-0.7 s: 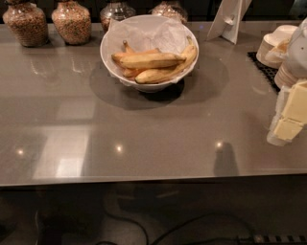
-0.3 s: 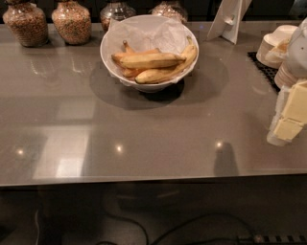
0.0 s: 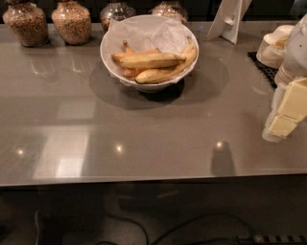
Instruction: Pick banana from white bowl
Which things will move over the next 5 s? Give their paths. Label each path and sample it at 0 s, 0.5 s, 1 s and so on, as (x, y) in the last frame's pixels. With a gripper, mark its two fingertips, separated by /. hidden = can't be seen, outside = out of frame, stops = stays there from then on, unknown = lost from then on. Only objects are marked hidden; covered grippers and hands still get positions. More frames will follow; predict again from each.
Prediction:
robot gripper: (270, 137)/(266, 53) (237, 117)/(238, 39) (198, 94)/(201, 28) (170, 78)/(173, 20) (169, 78)/(174, 21) (160, 71)/(168, 24) (149, 60)/(156, 34) (143, 60)/(148, 39) (141, 64)/(146, 42) (142, 67)/(148, 46) (143, 70)/(151, 49)

